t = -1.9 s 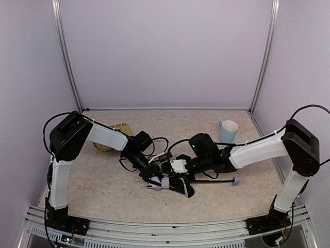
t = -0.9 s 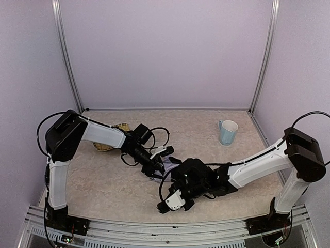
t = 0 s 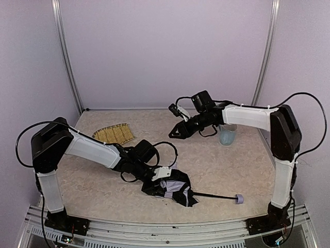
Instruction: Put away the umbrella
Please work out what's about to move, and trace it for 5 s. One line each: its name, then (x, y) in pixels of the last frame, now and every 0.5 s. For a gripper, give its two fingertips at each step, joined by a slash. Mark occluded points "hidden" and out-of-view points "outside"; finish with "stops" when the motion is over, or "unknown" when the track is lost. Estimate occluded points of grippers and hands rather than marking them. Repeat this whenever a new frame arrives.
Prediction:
lilac and black folding umbrella: (181, 189) (181, 189) (181, 189) (181, 189) (181, 189) (181, 189) (181, 189) (182, 188) (185, 186) (188, 184) (184, 180)
robot's left gripper: (168, 186)/(166, 196) (168, 186)/(166, 197) (168, 186)/(166, 196) (168, 186)/(166, 196) (168, 186)/(166, 196) (168, 187)/(166, 197) (168, 187)/(166, 197) (169, 186)/(167, 196) (171, 185)/(169, 193) (171, 185)/(170, 191) (168, 182)/(167, 188)
robot's right gripper: (170, 136)/(173, 134) (170, 166)/(173, 165) (166, 173)/(168, 173) (168, 171)/(168, 171) (171, 161)/(171, 161) (175, 161)/(181, 162) (162, 168)/(167, 169) (167, 161)/(171, 160) (185, 174)/(187, 162) (182, 195)/(179, 178) (176, 184)/(176, 179)

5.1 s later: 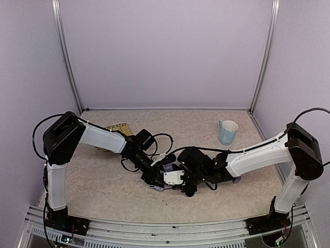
lilac and black folding umbrella: (183, 179) (183, 180) (183, 180) (184, 181) (186, 179) (186, 178) (185, 178) (184, 179) (182, 176) (188, 174) (186, 125)
robot's left gripper: (167, 181)/(165, 187) (155, 159)/(155, 173) (158, 172)/(158, 188) (164, 174)/(163, 184) (169, 175)/(168, 182) (168, 176)/(167, 182) (166, 176)/(165, 182) (165, 177)/(164, 183) (163, 177)/(162, 183) (150, 137)/(157, 159) (127, 103)/(136, 115)
robot's right gripper: (175, 185)/(175, 179) (176, 184)/(176, 179) (175, 183)/(175, 181) (176, 181)/(176, 179) (191, 170)/(193, 163) (185, 188)/(187, 165) (177, 186)/(178, 169) (183, 189)/(184, 170) (176, 182)/(177, 177) (180, 179)/(181, 173) (183, 125)/(185, 118)

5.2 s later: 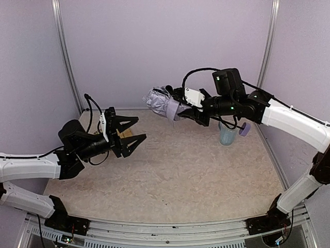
lilac and black folding umbrella: (185, 109) (174, 98) (173, 100) (181, 103) (182, 129) (182, 170) (184, 172) (189, 150) (190, 143) (186, 160) (184, 185)
robot's left gripper: (138, 118)/(145, 135) (159, 123)/(163, 144) (168, 135)/(168, 137) (158, 129)/(158, 129) (162, 122)/(162, 122) (168, 153)/(168, 153) (169, 160)/(169, 160) (167, 141)/(167, 142) (170, 142)/(170, 142) (172, 149)/(172, 149) (167, 171)/(167, 171)
robot's right gripper: (179, 114)/(181, 106) (172, 105)/(172, 96) (169, 107)/(169, 97) (178, 110)/(178, 102) (174, 143)/(174, 135) (178, 183)/(177, 175) (181, 185)/(181, 178) (191, 152)/(192, 146) (194, 146)/(194, 139) (178, 178)/(176, 171) (180, 194)/(178, 189)

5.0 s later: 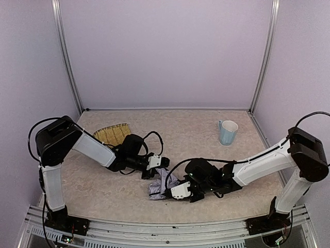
robot's left gripper: (168, 170)/(168, 170) (154, 142)/(160, 155) (151, 139)/(159, 156) (154, 175)/(158, 196) (154, 165)/(158, 190) (160, 169)/(162, 191) (161, 172)/(163, 193) (157, 175)/(162, 197) (159, 170)/(162, 192) (165, 172)/(167, 191) (160, 176)/(161, 198)
robot's right gripper: (180, 195)/(179, 189) (178, 192)/(177, 186) (177, 191)/(176, 186) (176, 191)/(176, 186) (178, 192)/(177, 186) (178, 192)/(177, 186) (180, 190)/(180, 185) (181, 192)/(181, 187) (182, 192)/(181, 187) (184, 189)/(183, 184) (183, 188)/(183, 183)

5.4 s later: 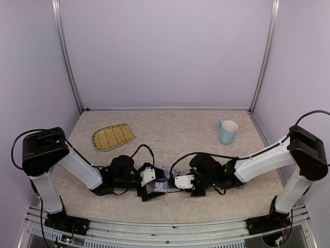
lilac and black folding umbrella: (188, 180) (187, 179) (185, 182) (184, 187) (184, 187) (185, 190) (186, 183) (190, 168) (192, 169) stops
robot's left gripper: (160, 172)/(164, 193) (166, 178)/(166, 184) (161, 184)/(161, 188) (161, 186)/(161, 191) (161, 186)/(161, 191) (162, 189)/(162, 194) (163, 186)/(163, 190) (169, 172)/(170, 176) (171, 174)/(172, 177) (171, 175)/(172, 178) (170, 175)/(171, 179)
robot's right gripper: (183, 188)/(183, 183) (182, 185)/(182, 180) (183, 189)/(185, 170) (178, 143)/(183, 135) (167, 176)/(171, 172) (168, 181)/(168, 181) (175, 161)/(175, 161) (177, 155)/(177, 155) (178, 165)/(178, 165) (179, 172)/(179, 171) (187, 195)/(189, 192)

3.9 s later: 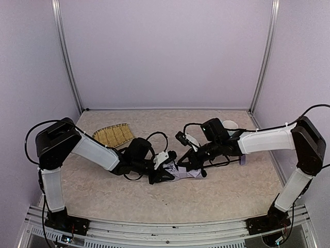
lilac and black folding umbrella: (192, 168) (192, 169) (192, 170) (192, 171) (190, 172) (188, 174) (186, 175) (187, 178) (179, 166) (152, 75) (158, 111)
robot's left gripper: (171, 174)/(172, 177) (171, 175)/(172, 178) (170, 175)/(171, 179) (170, 175)/(171, 179) (168, 173)/(169, 177) (164, 170)/(166, 180) (152, 158)/(156, 173) (135, 140)/(144, 152) (131, 139)/(141, 150) (84, 109)/(101, 112) (85, 115)/(103, 117)
robot's right gripper: (177, 165)/(177, 164) (178, 170)/(178, 170) (186, 193)/(188, 191) (182, 177)/(183, 175) (185, 183)/(186, 183) (186, 170)/(188, 168) (174, 163)/(179, 146) (170, 187)/(171, 172) (169, 176)/(169, 172) (143, 43)/(148, 38) (140, 77)/(145, 71)

